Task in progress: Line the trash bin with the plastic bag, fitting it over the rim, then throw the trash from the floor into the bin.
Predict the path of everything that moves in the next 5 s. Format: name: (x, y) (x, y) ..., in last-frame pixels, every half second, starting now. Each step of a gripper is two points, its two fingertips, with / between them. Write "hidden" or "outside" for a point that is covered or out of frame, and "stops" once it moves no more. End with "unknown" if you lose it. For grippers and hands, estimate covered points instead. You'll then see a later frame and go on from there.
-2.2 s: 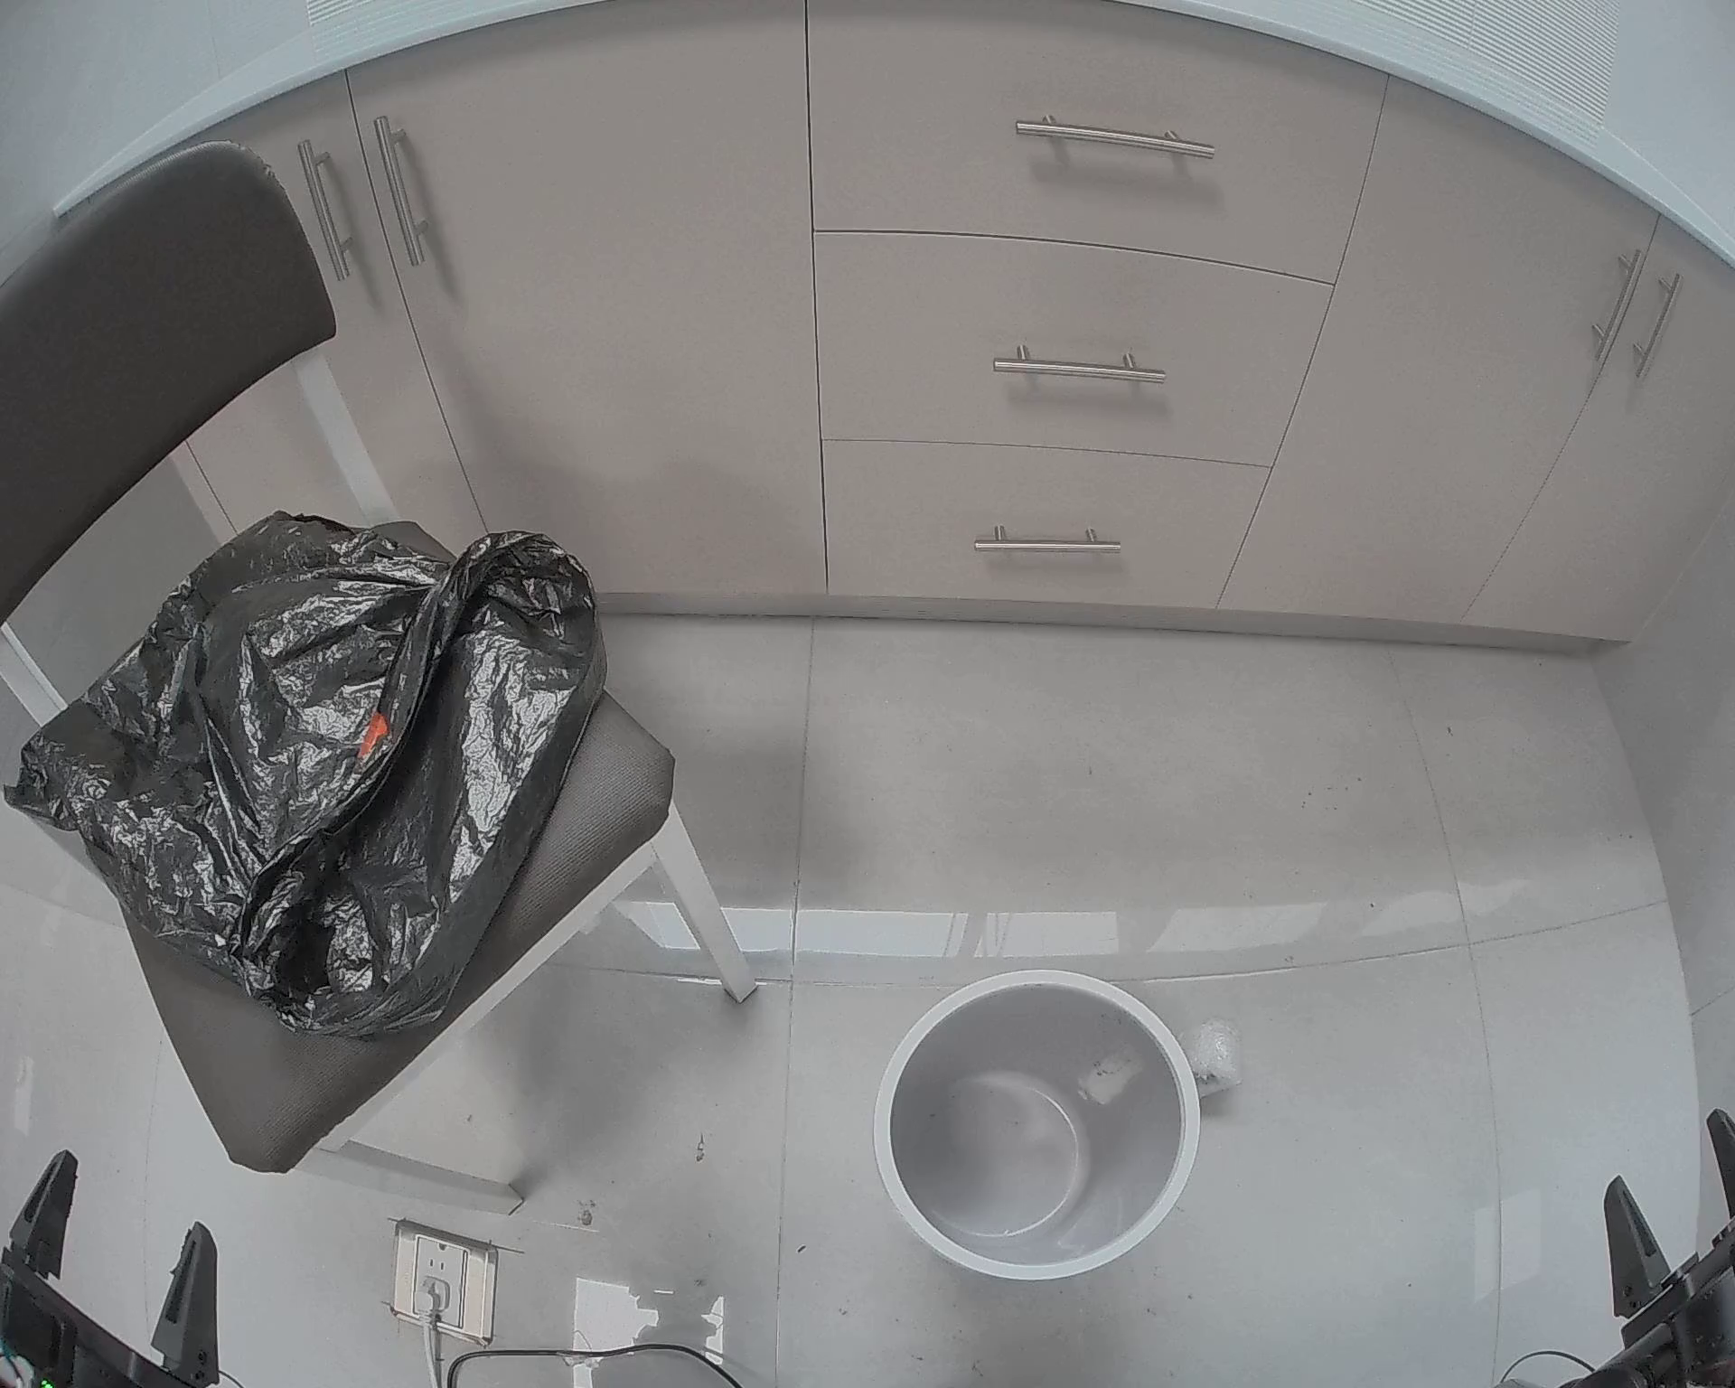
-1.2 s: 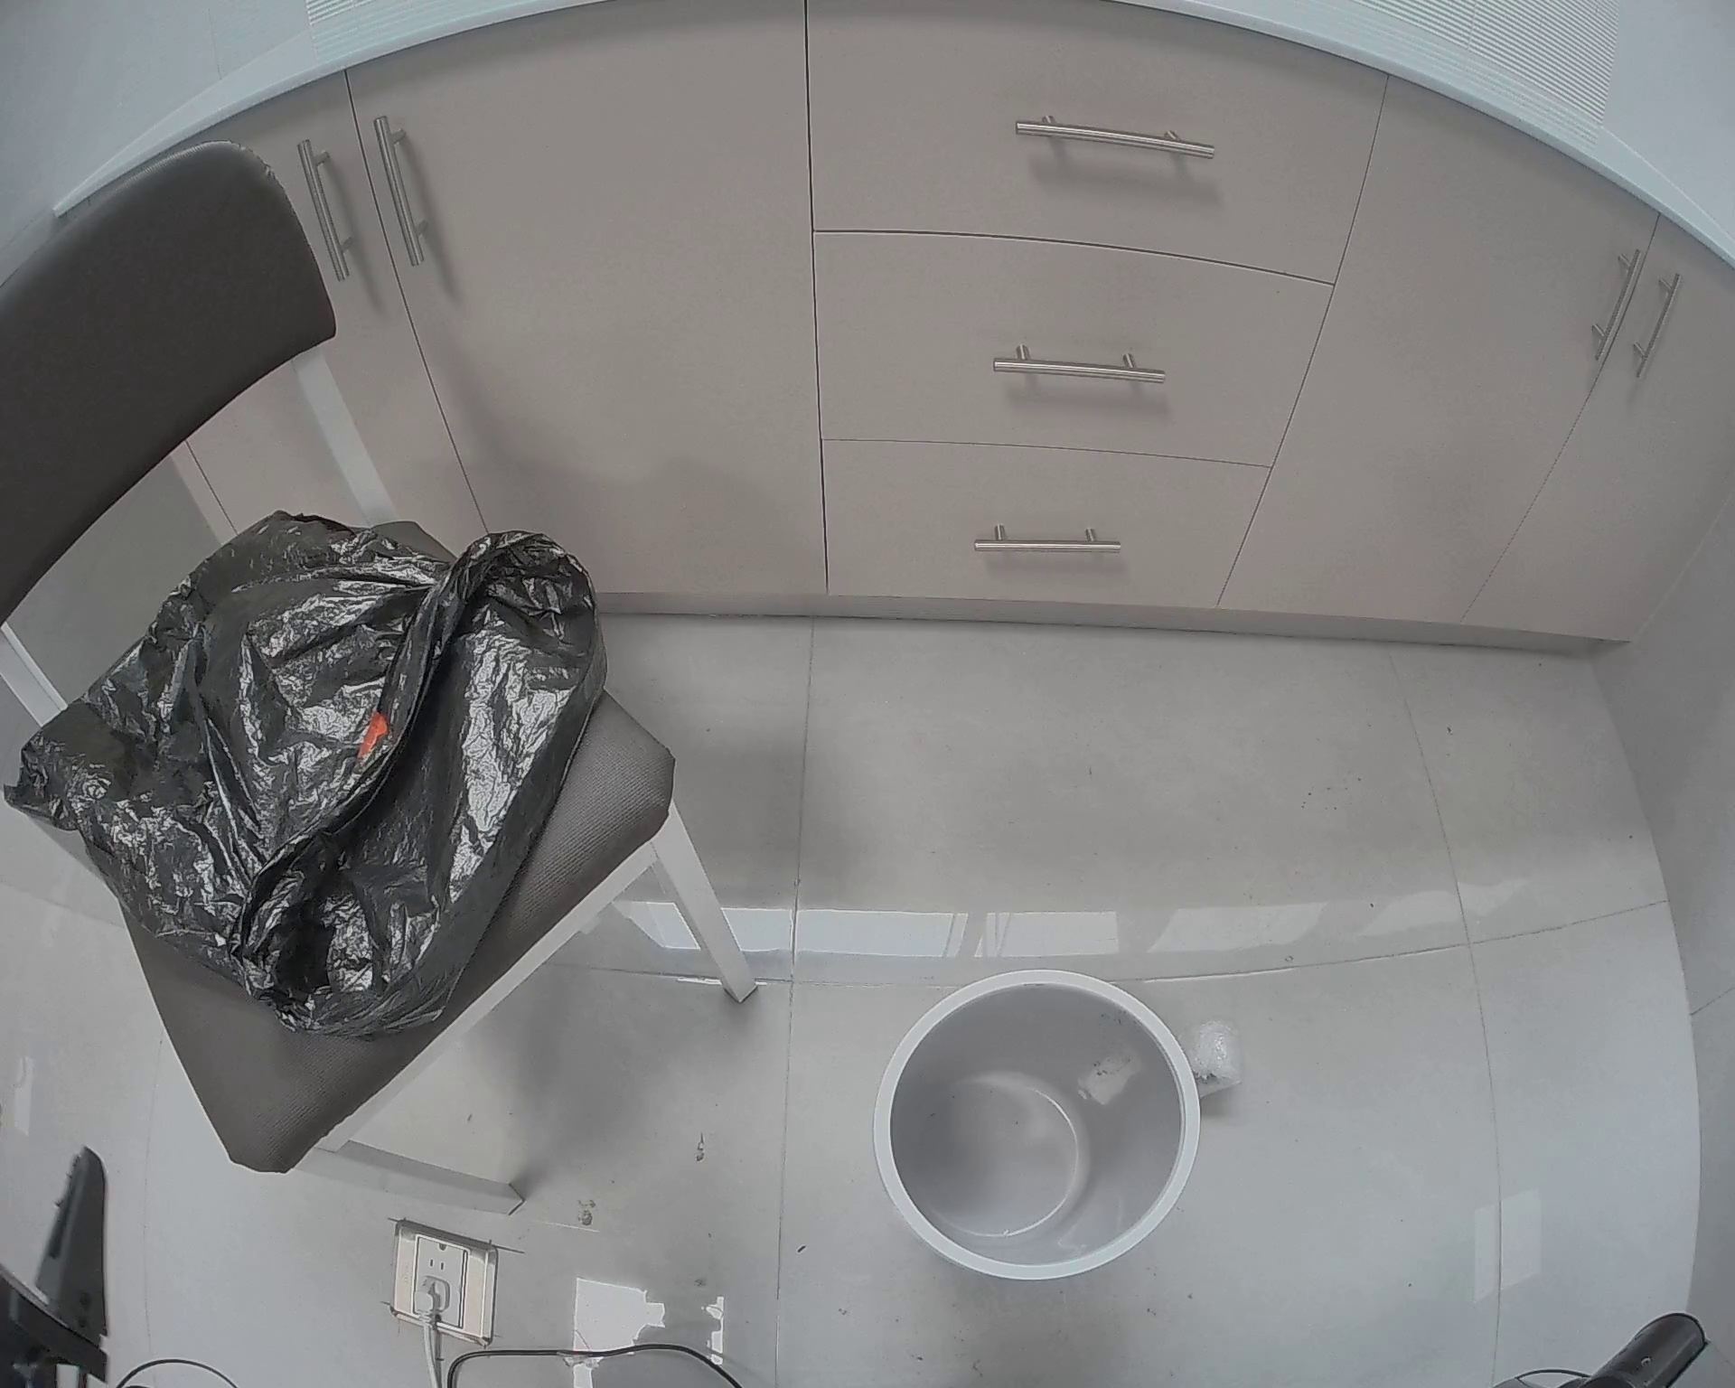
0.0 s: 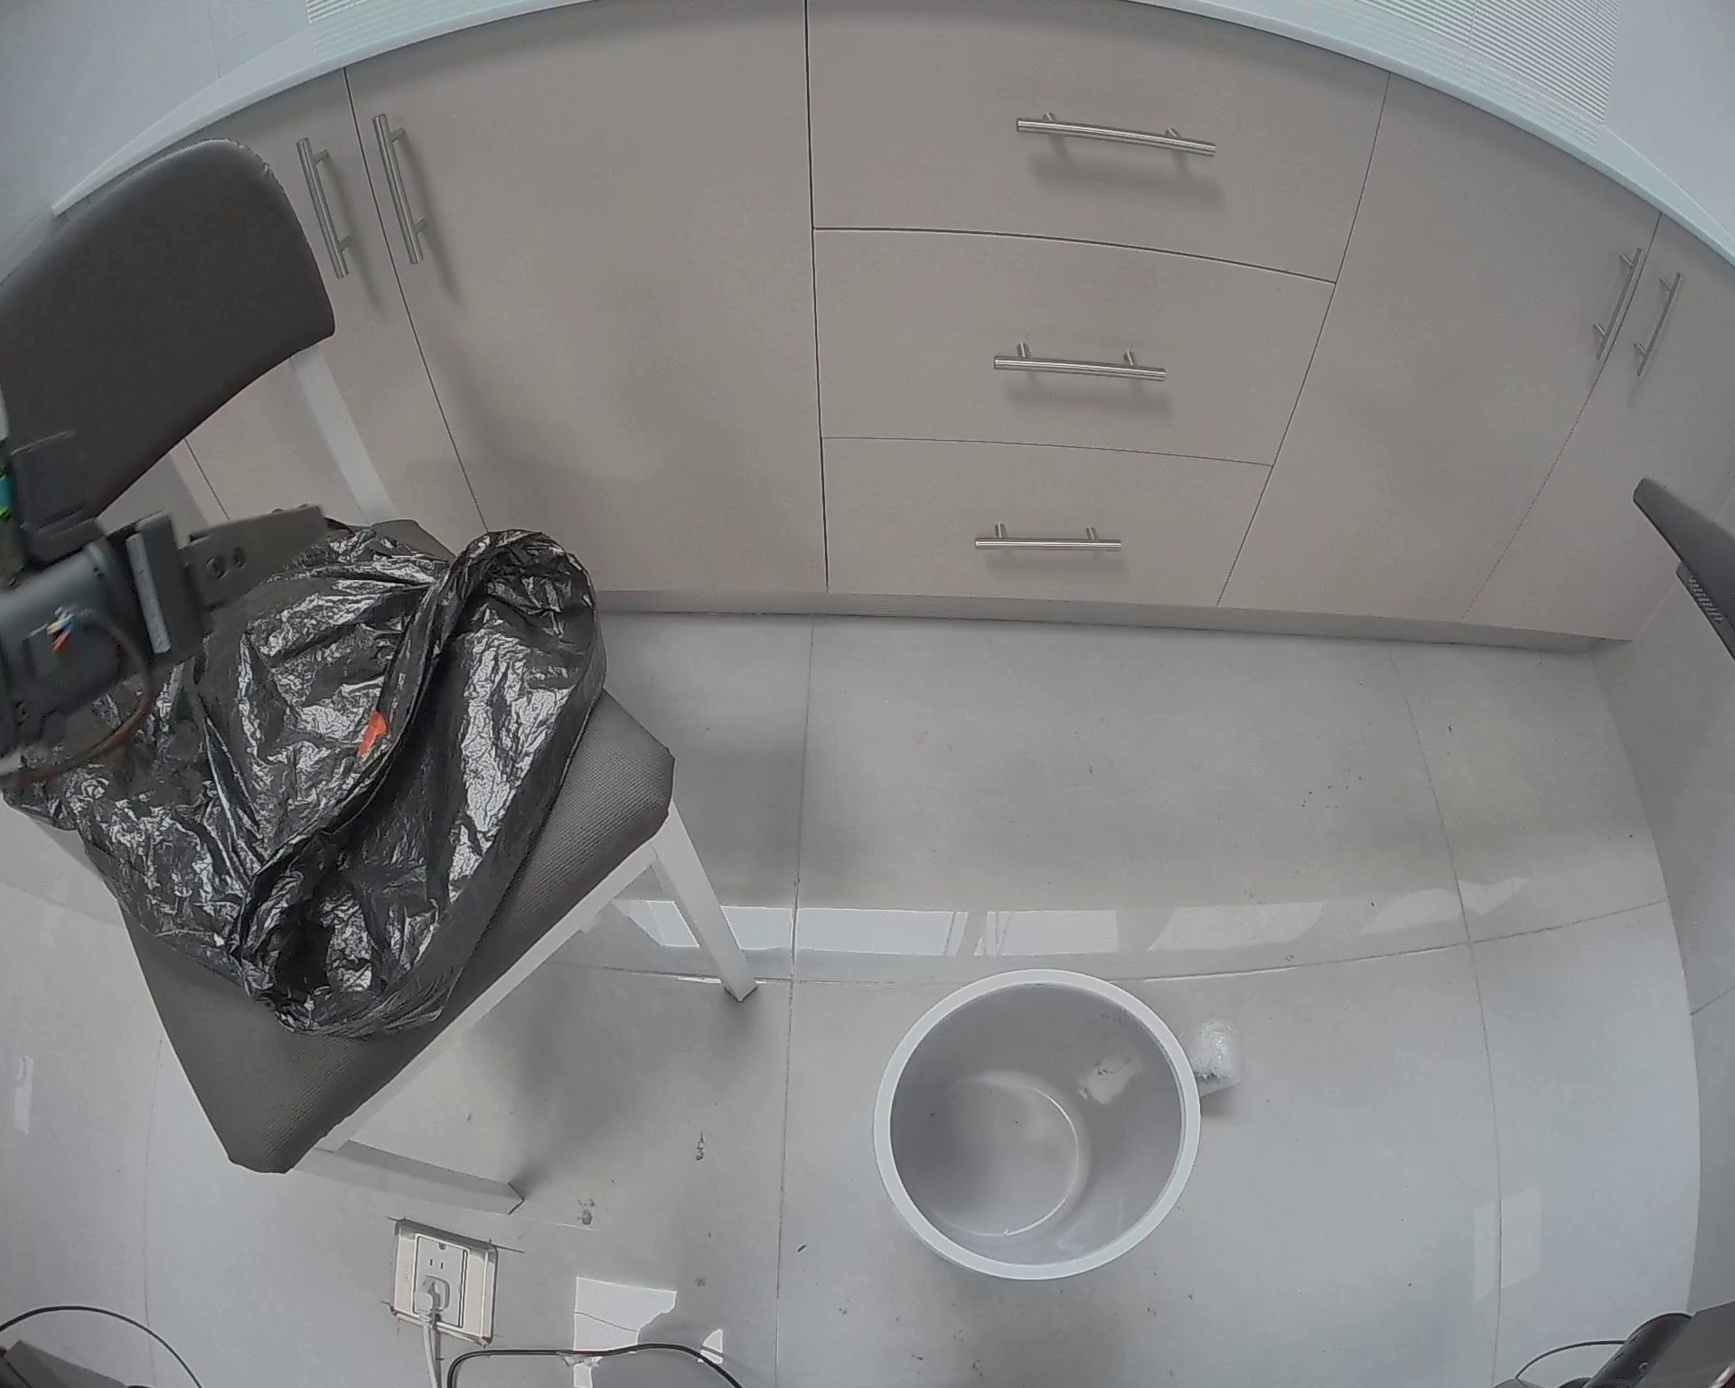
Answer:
black plastic trash bag: (333, 759) (333, 759) (333, 759) (333, 759) (333, 761) (340, 759) (370, 745) (475, 723) (631, 693) (786, 664) (778, 660)
robot's left gripper: (205, 551)/(323, 517) (350, 485)/(464, 518) (414, 511)/(523, 554) (434, 539)/(540, 589) (442, 541)/(546, 589) (483, 571)/(511, 584) (510, 535)/(515, 536) (723, 391)/(731, 389) (811, 276)/(823, 267) (783, 167)/(793, 156) (822, 178)/(833, 167)
robot's right gripper: (1643, 494)/(1685, 569) (1599, 540)/(1652, 604) (1585, 555)/(1640, 615) (1582, 562)/(1637, 619) (1577, 569)/(1633, 624) (1574, 576)/(1629, 629) (1575, 577)/(1630, 629) (1553, 617)/(1609, 653) (1417, 786)/(1497, 762) (1213, 986)/(1318, 915) (1087, 980)/(1202, 911)

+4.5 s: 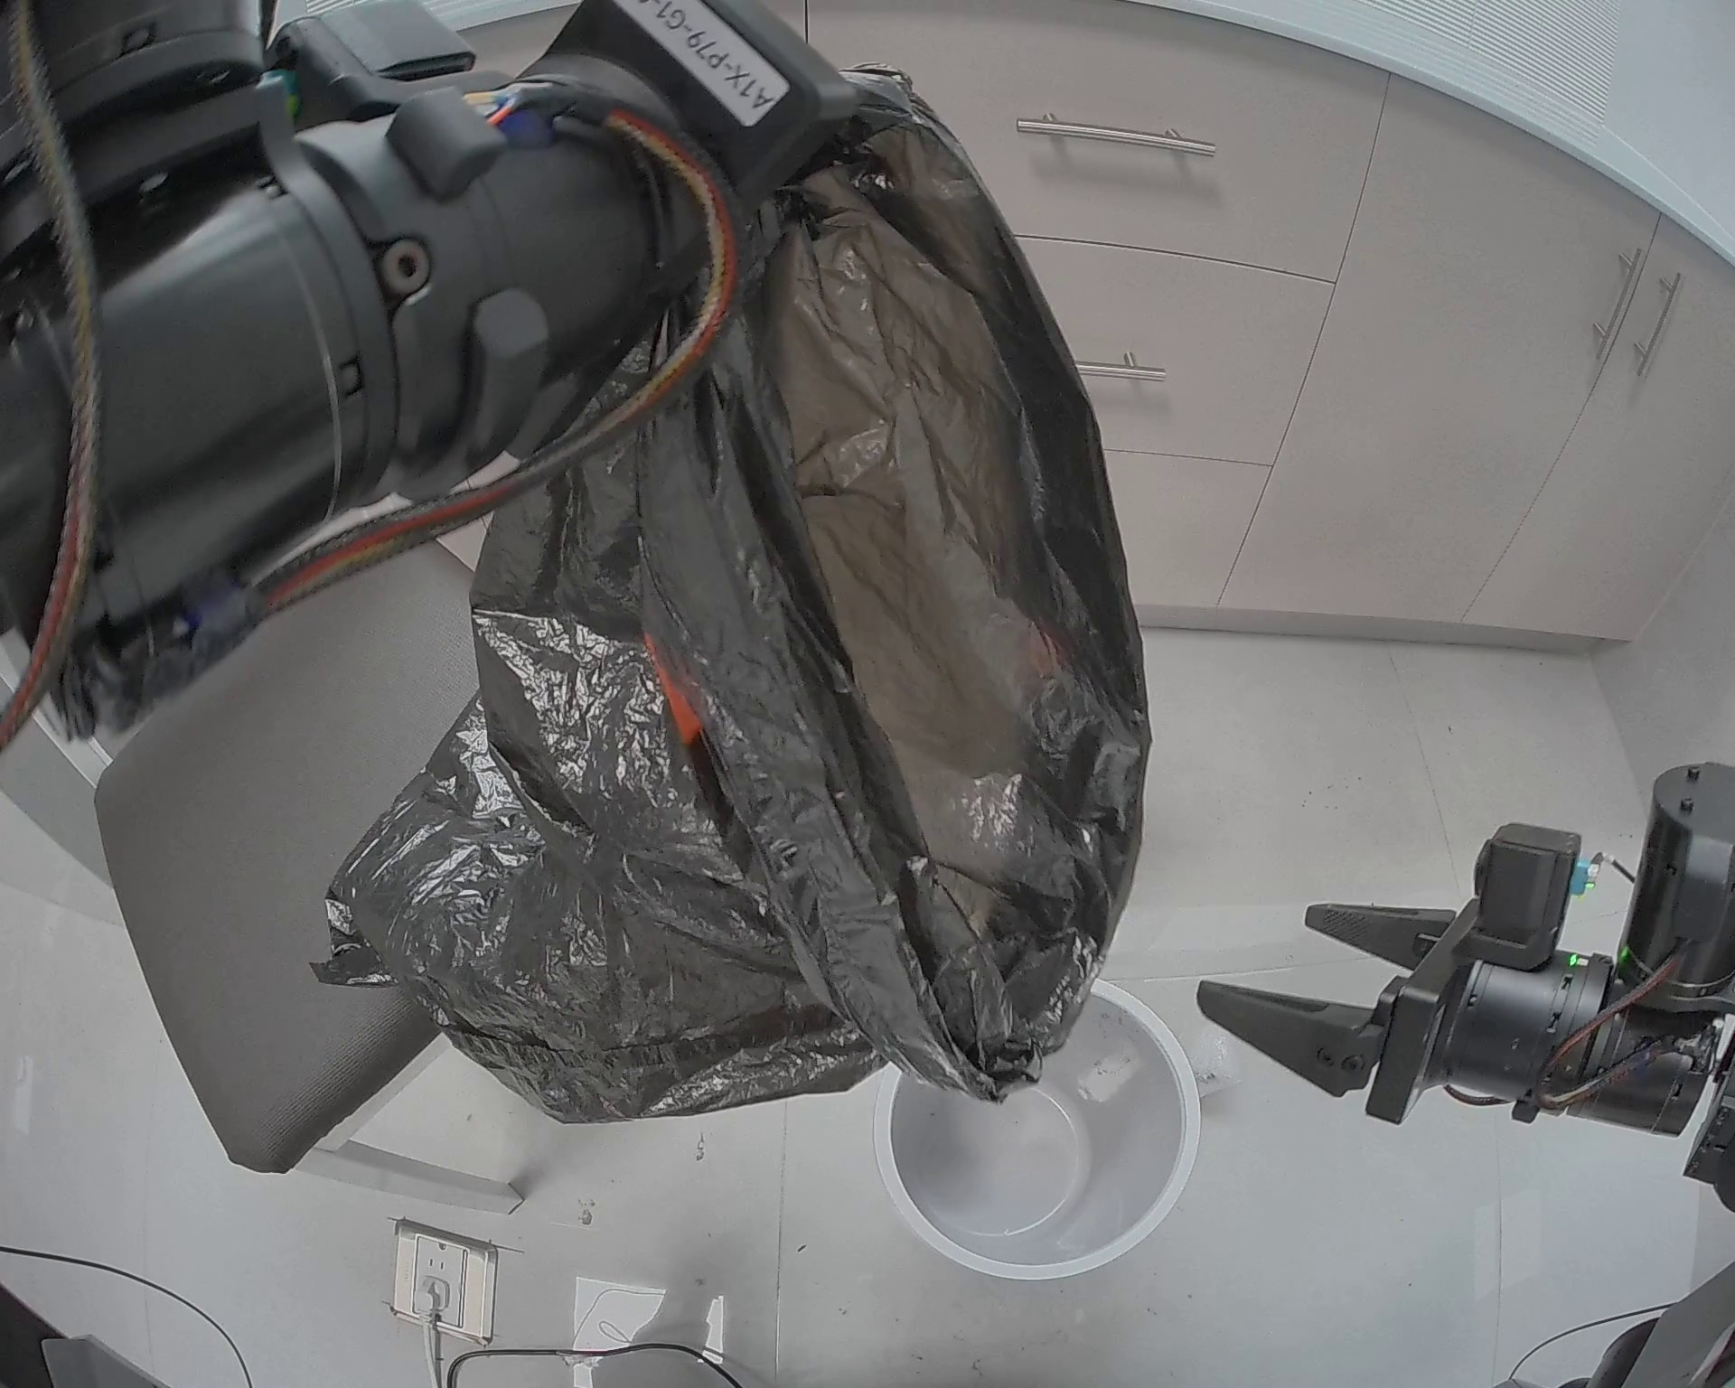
black plastic trash bag: (786, 664) (778, 660) (768, 662) (756, 667) (778, 659) (856, 709) (977, 908) (1138, 1037) (1210, 1088) stops
robot's left gripper: (783, 167)/(793, 156) (822, 178)/(833, 167) (839, 189)/(850, 178) (848, 200)/(859, 189) (846, 218)/(858, 207) (853, 321)/(865, 311) (830, 684)/(839, 681) (1176, 928)/(1187, 929) (1270, 1046)/(1280, 1047) (1237, 985)/(1246, 986) (1184, 994)/(1192, 996)
robot's right gripper: (1213, 986)/(1318, 915) (1087, 980)/(1202, 911) (917, 984)/(1048, 918) (866, 984)/(999, 921) (932, 960)/(943, 955) (990, 987)/(995, 983) (1159, 1100)/(1159, 1094) (1306, 1125)/(1304, 1119) (1331, 1162)/(1330, 1155) (1341, 1115)/(1340, 1108) (1323, 1110)/(1323, 1104)

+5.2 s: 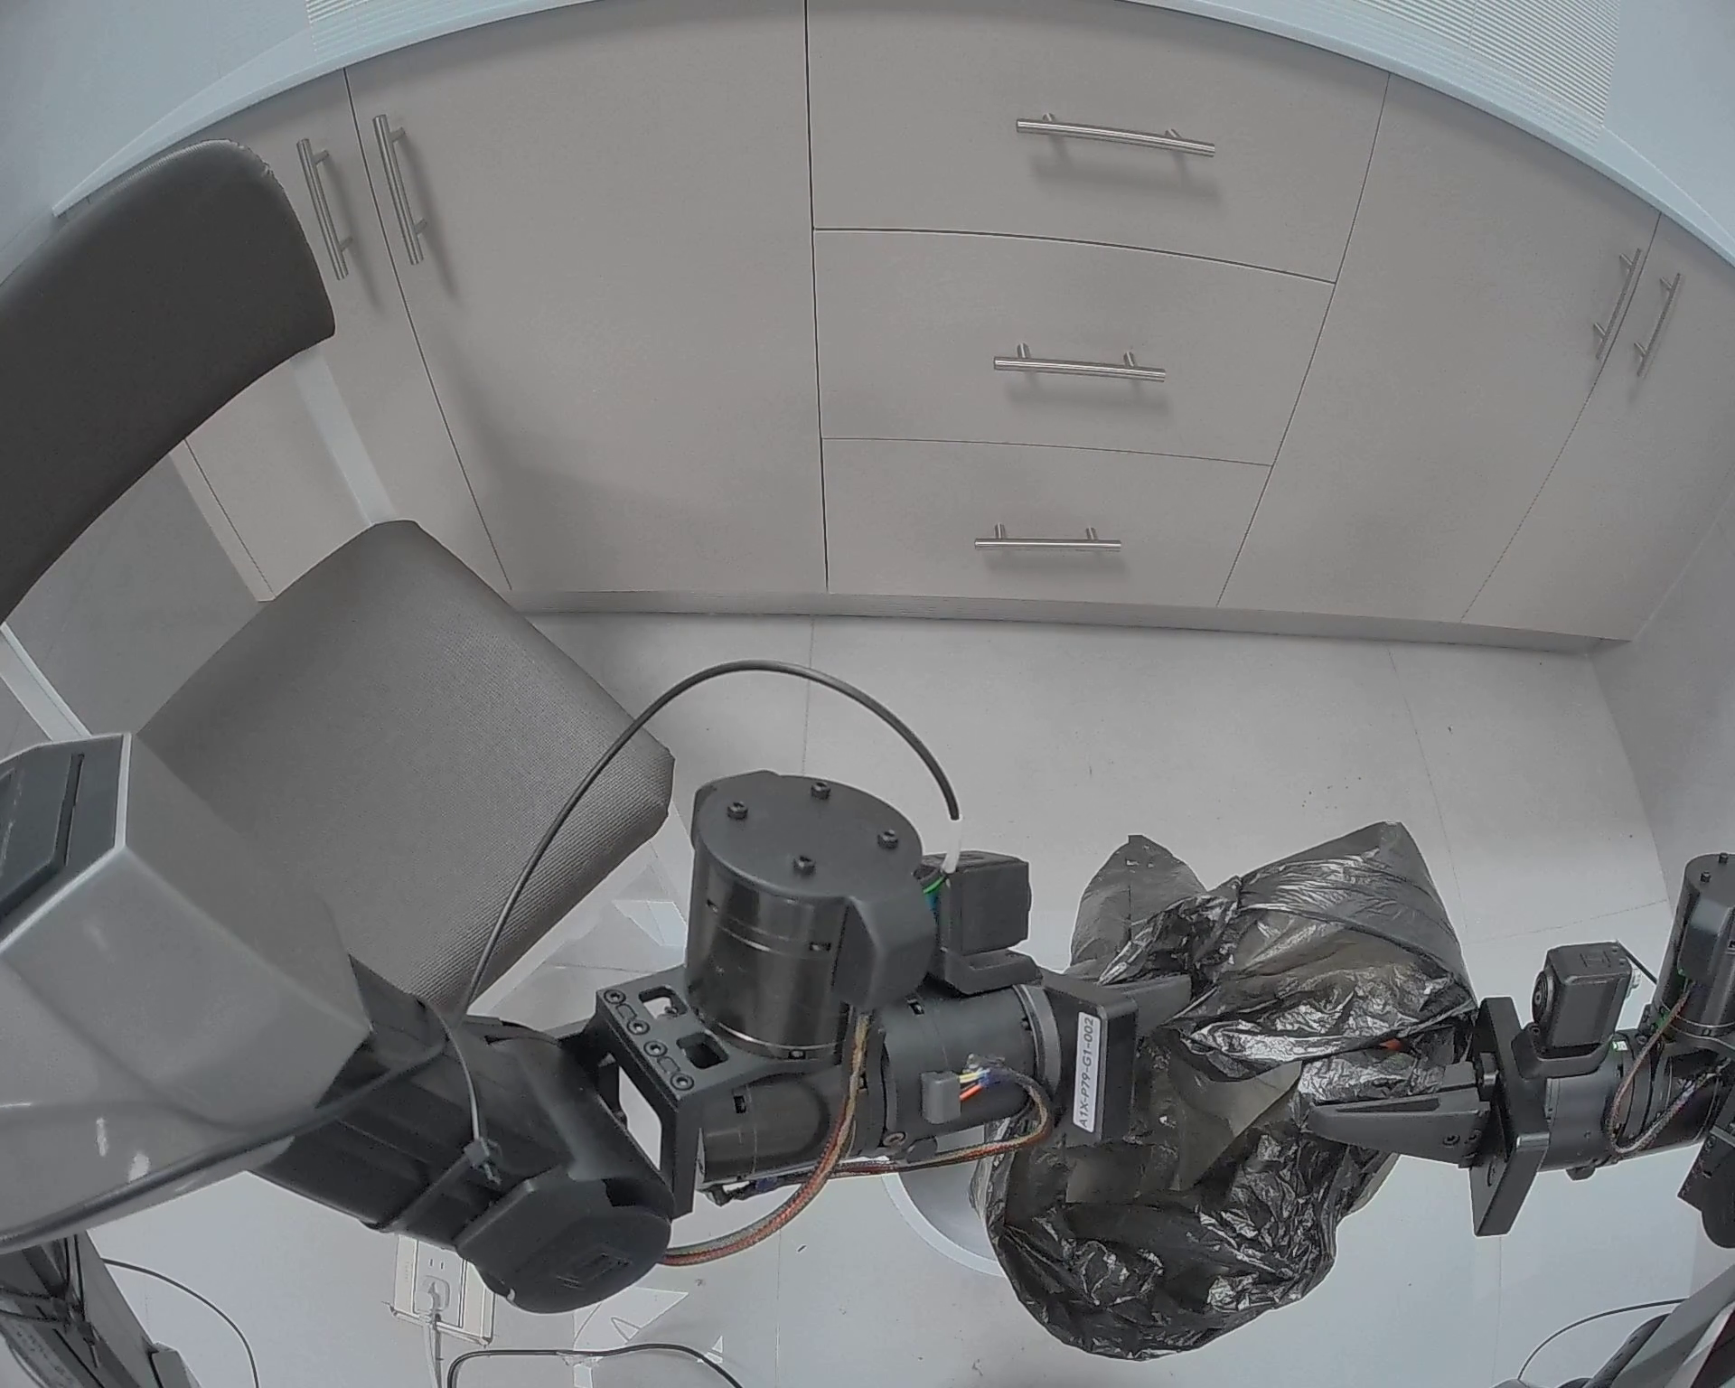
black plastic trash bag: (1209, 1084) (1219, 1052) (1228, 1019) (1190, 992) (1152, 965) (1139, 985) (1130, 998) (1126, 1018) (1112, 1052) (1088, 1082) (1064, 1112)
robot's left gripper: (1180, 989)/(1188, 991) (1200, 984)/(1208, 987) (1151, 919)/(1158, 922) (1123, 883)/(1131, 886) (1103, 880)/(1112, 885) (1092, 875)/(1100, 879) (1087, 904)/(1096, 907) (1084, 936)/(1091, 938) (1078, 990)/(1085, 993) (1009, 1068)/(1016, 1070) (955, 1158)/(961, 1159)
robot's right gripper: (1316, 1115)/(1317, 1109) (1360, 1072)/(1362, 1064) (1362, 1025)/(1364, 1017) (1287, 957)/(1291, 949) (1254, 988)/(1259, 981) (1155, 1113)/(1160, 1106) (1170, 1120)/(1175, 1114) (1169, 1145)/(1174, 1140) (1166, 1183)/(1171, 1178) (1170, 1221)/(1175, 1216) (1197, 1208)/(1202, 1203)

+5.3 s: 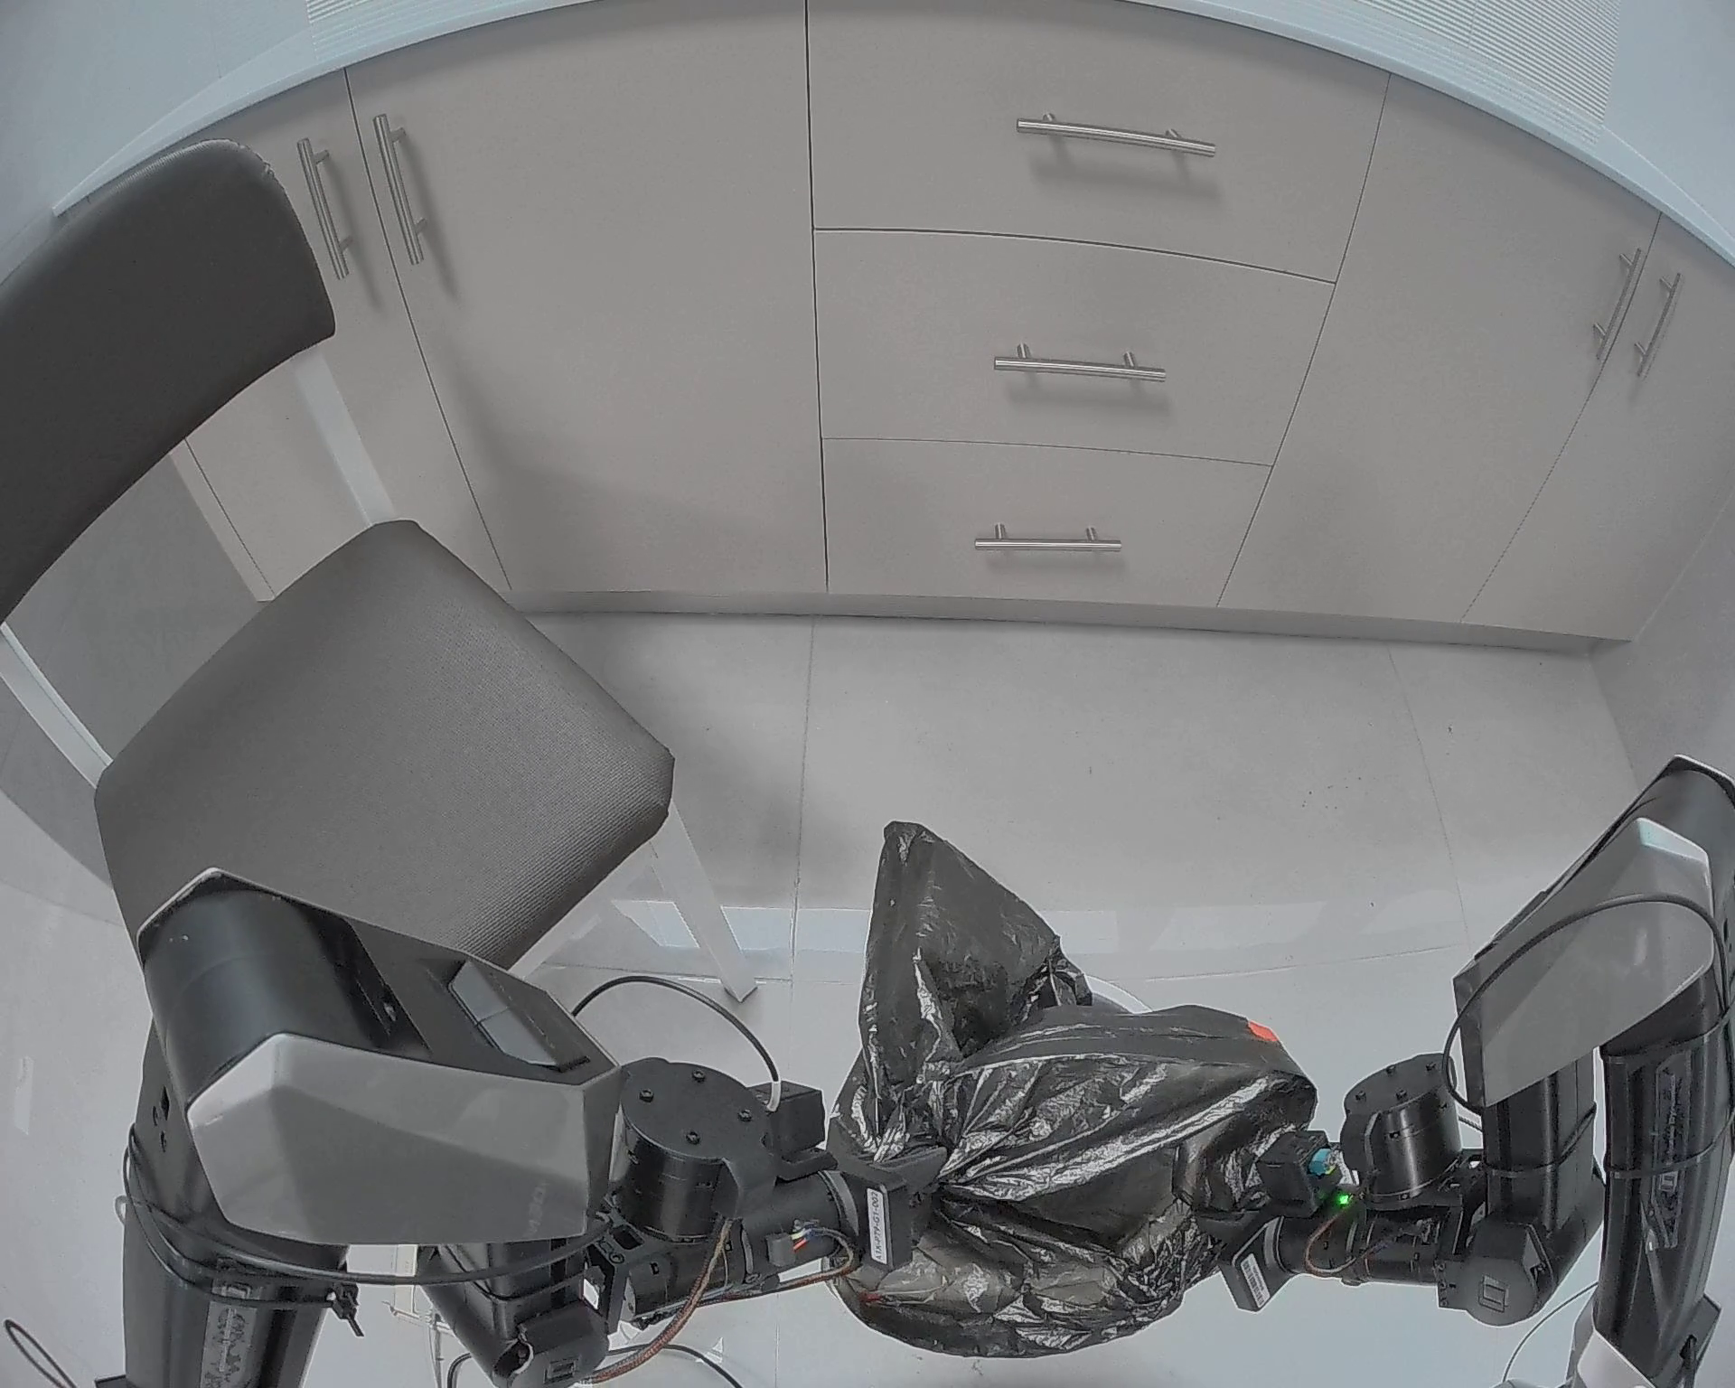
black plastic trash bag: (1049, 1131) (1039, 1141) (1030, 1151) (1013, 1128) stops
robot's right gripper: (1207, 1217)/(1212, 1213) (1207, 1248)/(1211, 1244) (1208, 1278)/(1213, 1273) (1173, 1328)/(1244, 1247) (1163, 1302)/(1252, 1203) (1122, 1295)/(1225, 1184) (1046, 938)/(1195, 877) (935, 728)/(1086, 703) (906, 712)/(1045, 687) (890, 792)/(1019, 762) (874, 849)/(999, 813)

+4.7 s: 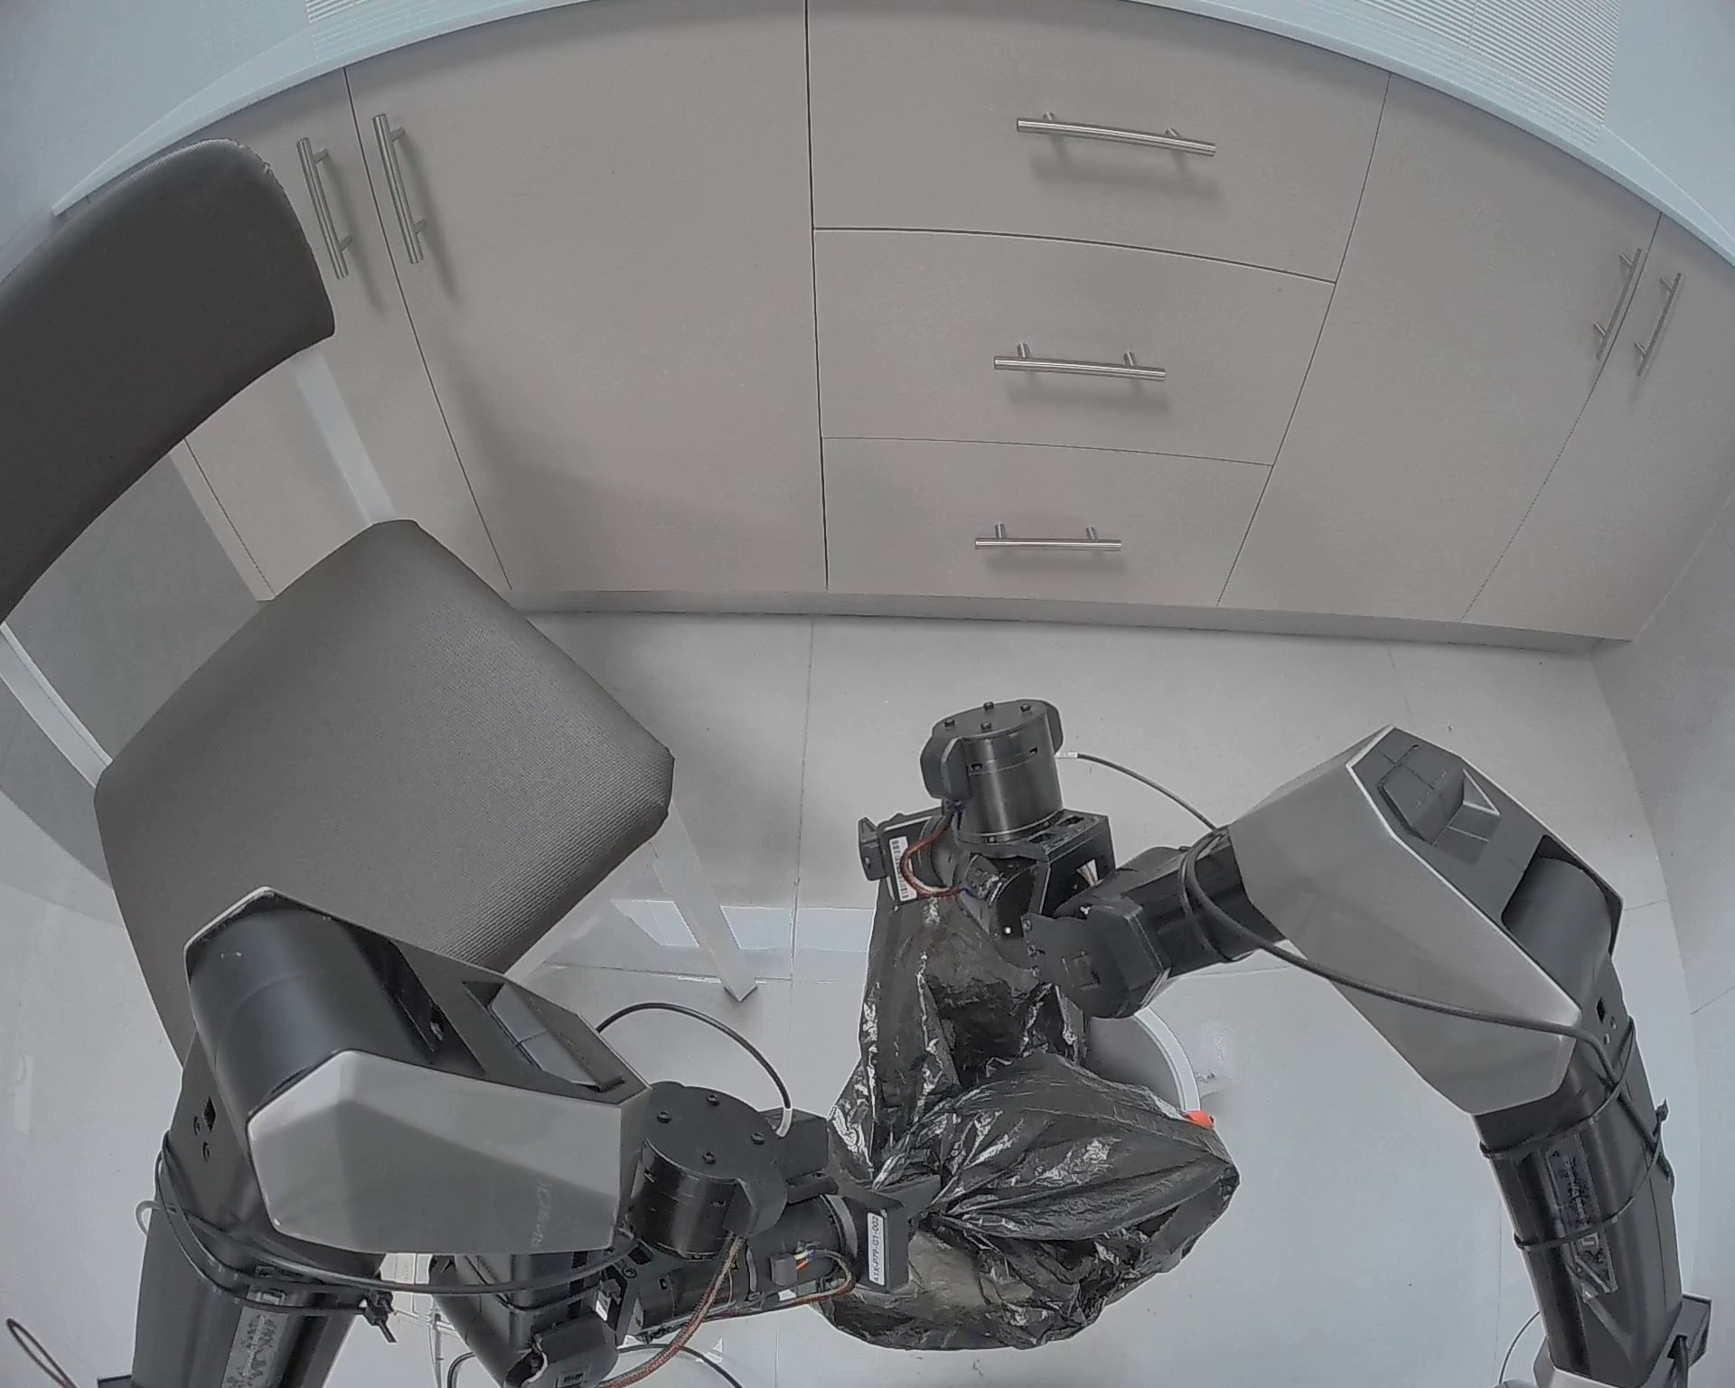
black plastic trash bag: (1009, 1120) (1009, 1120) (1009, 1120) (1011, 1122) (1017, 1144) (1019, 1141) (1022, 1139) (1036, 1147) stops
robot's right gripper: (877, 823)/(1004, 789) (877, 863)/(1000, 827) (878, 873)/(1000, 835) (940, 849)/(946, 847) (992, 940)/(998, 938) (1042, 1003)/(1048, 1001) (1031, 1015)/(1037, 1013) (1050, 1061)/(1055, 1059) (1065, 1100)/(1070, 1098) (1058, 1085)/(1064, 1083) (1024, 1086)/(1143, 1046)

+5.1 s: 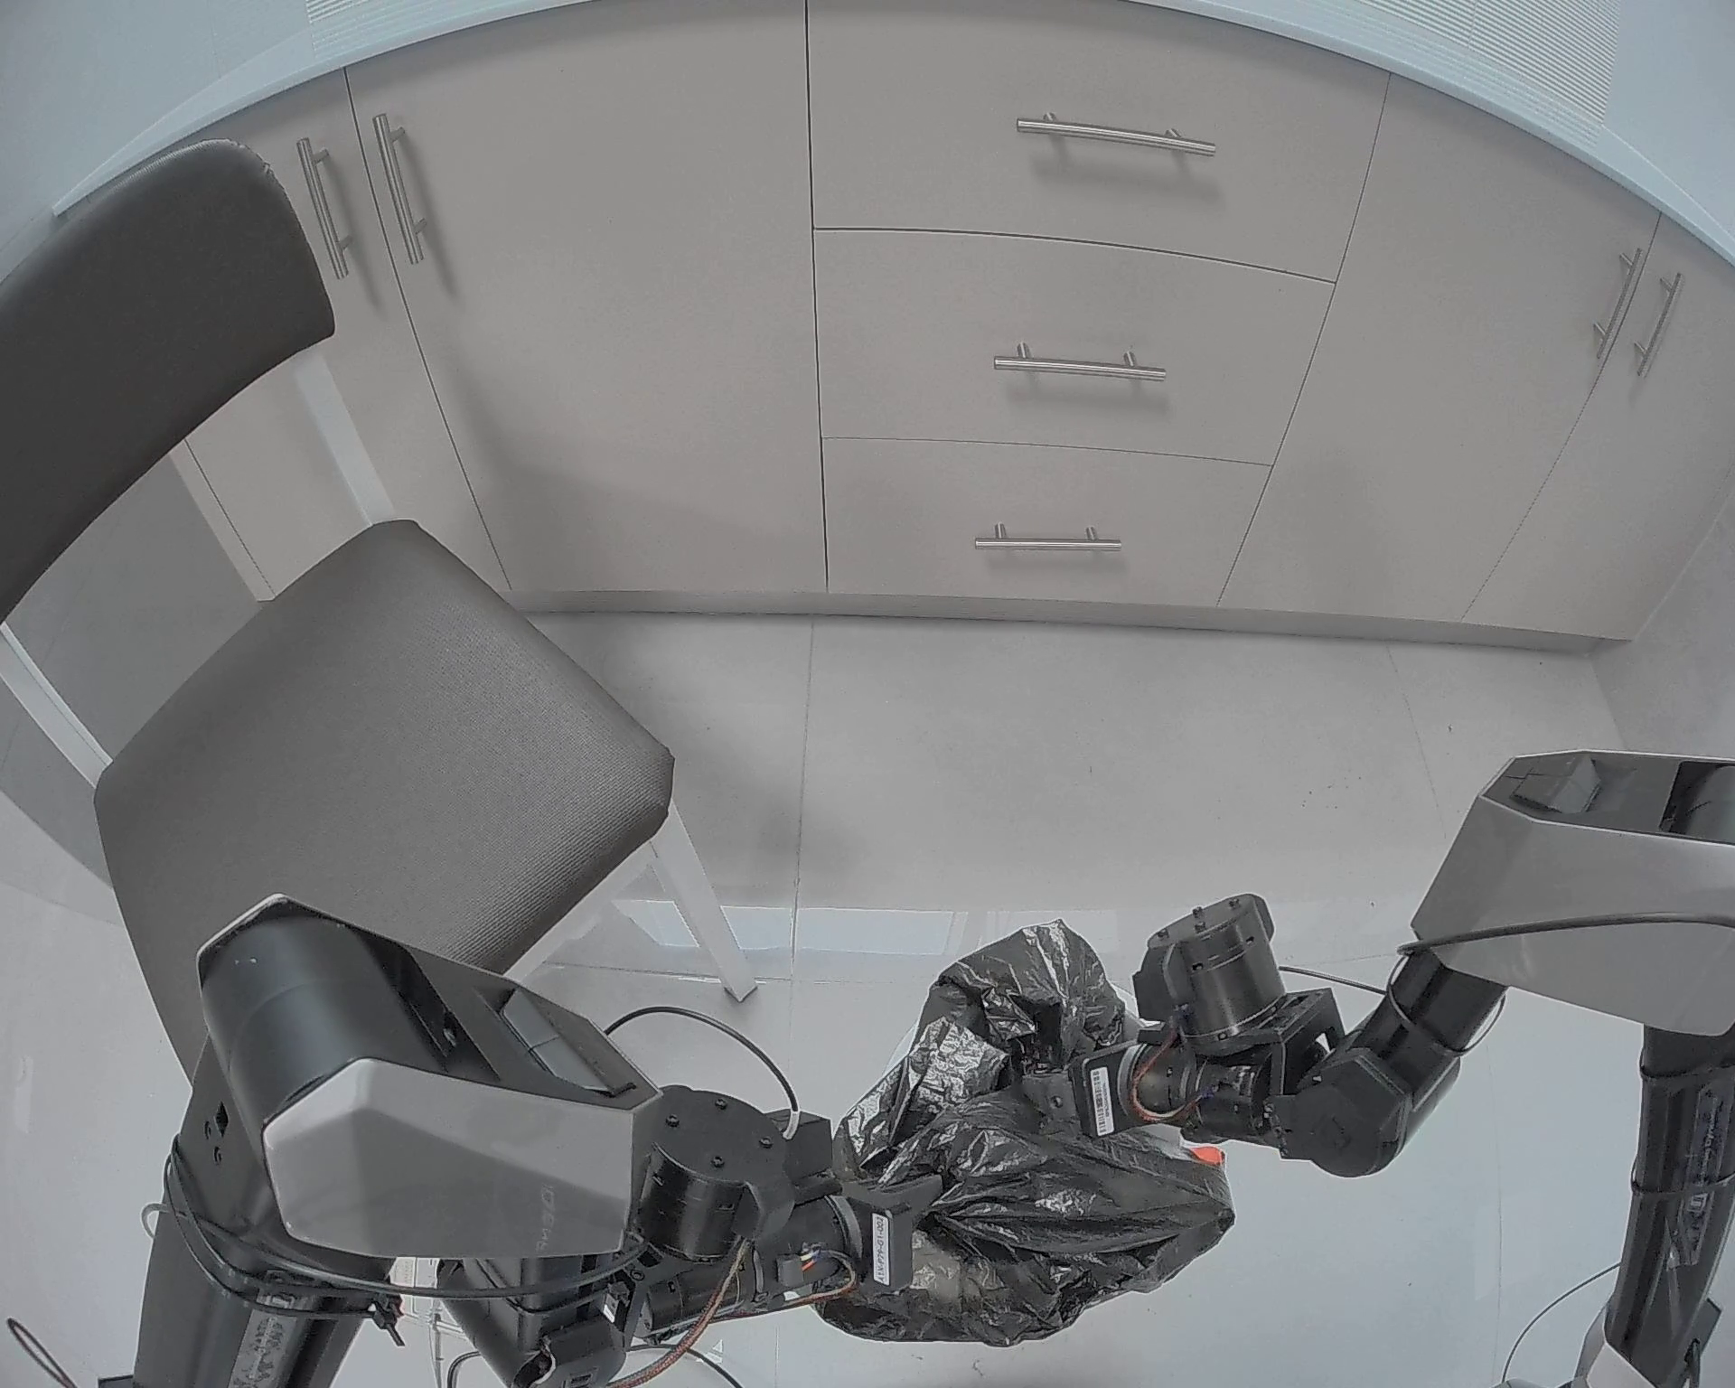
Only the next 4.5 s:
robot's left gripper: (932, 1184)/(938, 1185) (933, 1182)/(939, 1184) (932, 1182)/(938, 1183) (933, 1183)/(938, 1185) (935, 1185)/(941, 1187) (934, 1186)/(940, 1188) (935, 1182)/(941, 1184) (917, 1106)/(924, 1107) stops
robot's right gripper: (1038, 1080)/(1159, 1044) (1020, 945)/(1147, 924) (929, 932)/(1052, 913) (937, 1045)/(1058, 1017) (934, 1080)/(1051, 1050) (947, 1064)/(1064, 1042) (993, 1036)/(1119, 1010) (981, 1192)/(1109, 1095) (1037, 1238)/(1155, 1127) (1064, 1195)/(1181, 1098)

